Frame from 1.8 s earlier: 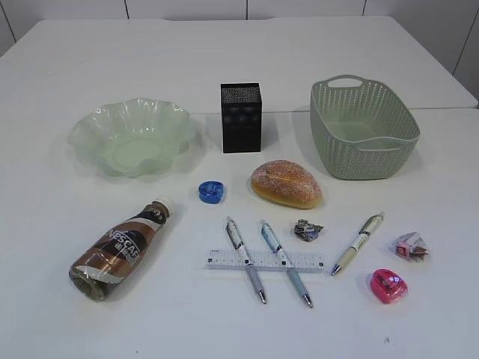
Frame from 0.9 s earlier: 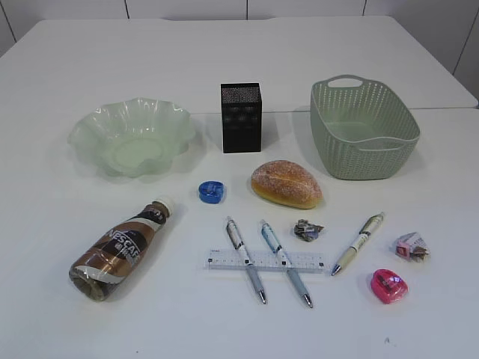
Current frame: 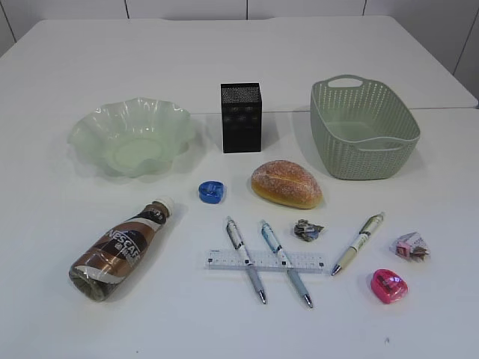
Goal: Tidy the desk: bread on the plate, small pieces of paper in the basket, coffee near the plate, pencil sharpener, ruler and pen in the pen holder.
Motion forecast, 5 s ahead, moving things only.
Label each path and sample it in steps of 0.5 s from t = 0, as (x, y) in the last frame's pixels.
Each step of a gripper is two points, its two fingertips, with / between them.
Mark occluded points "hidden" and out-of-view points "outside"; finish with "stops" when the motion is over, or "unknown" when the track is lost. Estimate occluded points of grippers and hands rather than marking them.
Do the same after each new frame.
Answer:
robot's right gripper: outside outside outside outside (466, 77)/outside (390, 143)/(413, 120) (333, 177)/(352, 153) (310, 183)/(330, 162) (308, 192)/(328, 171) (297, 191)/(315, 171) (295, 209)/(312, 189)

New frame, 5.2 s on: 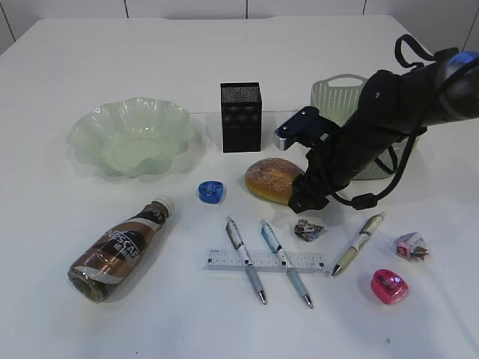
sugared bread roll: (280, 182) (278, 180) (278, 182) (247, 154) (194, 106) (148, 64) (131, 46) (131, 8) (227, 0) (271, 0) (240, 3)
robot's right gripper: (295, 210)/(311, 192) (295, 202)/(307, 189) (298, 199)/(304, 193) (299, 175)/(305, 168) (251, 121)/(257, 115) (177, 102)/(184, 95) (182, 122)/(186, 115) (171, 19)/(177, 12) outside outside outside

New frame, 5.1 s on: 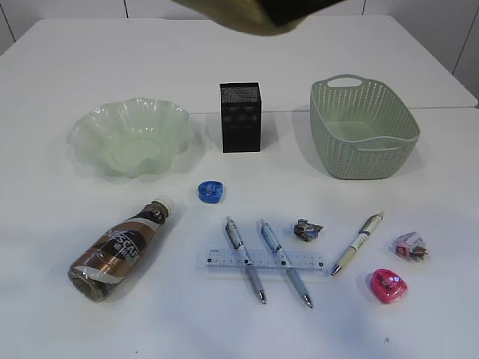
sugared bread roll: (234, 3) (222, 6) (228, 4) (217, 7) (179, 30) (142, 53) (132, 73) (121, 93) (120, 95) (144, 43) (141, 46)
robot's left gripper: outside outside outside outside outside outside (105, 54)/(103, 62) (98, 79)/(96, 88) (104, 71)/(107, 76) (137, 23)/(145, 24) outside
robot's right gripper: outside outside outside outside (250, 8)/outside (278, 37)/outside (273, 6)/outside (278, 2)/outside outside outside outside

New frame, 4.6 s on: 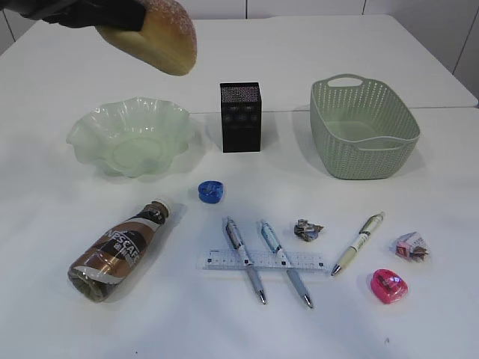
sugared bread roll: (149, 33) (139, 49) (128, 66) (124, 97) (122, 114) (125, 124) (114, 141) (112, 145) stops
robot's left gripper: (129, 14)/(137, 15) (112, 1)/(120, 0) (118, 50)/(126, 52) (115, 92)/(122, 92) (115, 112)/(123, 112) (108, 117)/(132, 117) (107, 122)/(138, 121) (140, 98)/(169, 95) (185, 80)/(204, 68) (119, 38)/(142, 34) outside
robot's right gripper: outside outside outside (254, 5)/outside (254, 6)/outside (254, 6)/outside (254, 6)/outside (255, 9)/outside (258, 17)/outside (292, 49)/(314, 6) (371, 43)/(410, 7)

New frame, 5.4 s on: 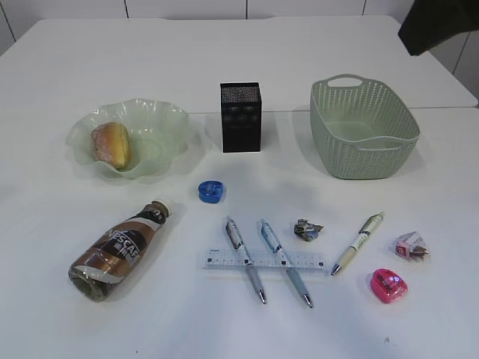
pink and white crumpled paper: (412, 247) (412, 247) (412, 247) (412, 247) (412, 247) (412, 247) (412, 247) (412, 247) (412, 247) (412, 246) (416, 225)
robot's right gripper: (410, 44)/(462, 19) (449, 152)/outside (472, 239)/outside outside (463, 230)/outside (430, 241)/(473, 239) (401, 238)/(441, 232) (401, 247)/(440, 241) (397, 249)/(430, 244) (398, 252)/(423, 249) (412, 239)/(416, 239)

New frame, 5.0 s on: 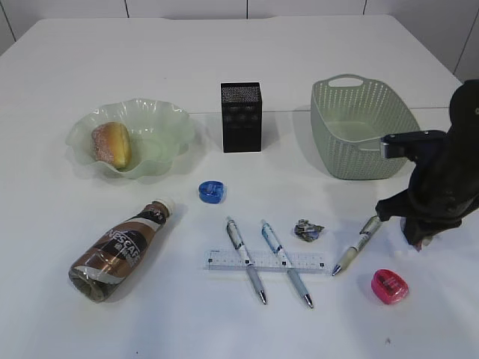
pink and white crumpled paper: (416, 234) (412, 127) (386, 82) (356, 117) (341, 127) (334, 130) (334, 130) hidden hidden hidden hidden
robot's right gripper: (411, 246)/(414, 245) (406, 126)/(409, 126) (383, 75)/(386, 74) (359, 82)/(375, 80) (355, 90)/(383, 87) (392, 96)/(425, 92) (385, 159)/(418, 149) (323, 179)/(351, 165) (304, 226)/(329, 214) (295, 230)/(319, 218) (295, 242)/(318, 230)

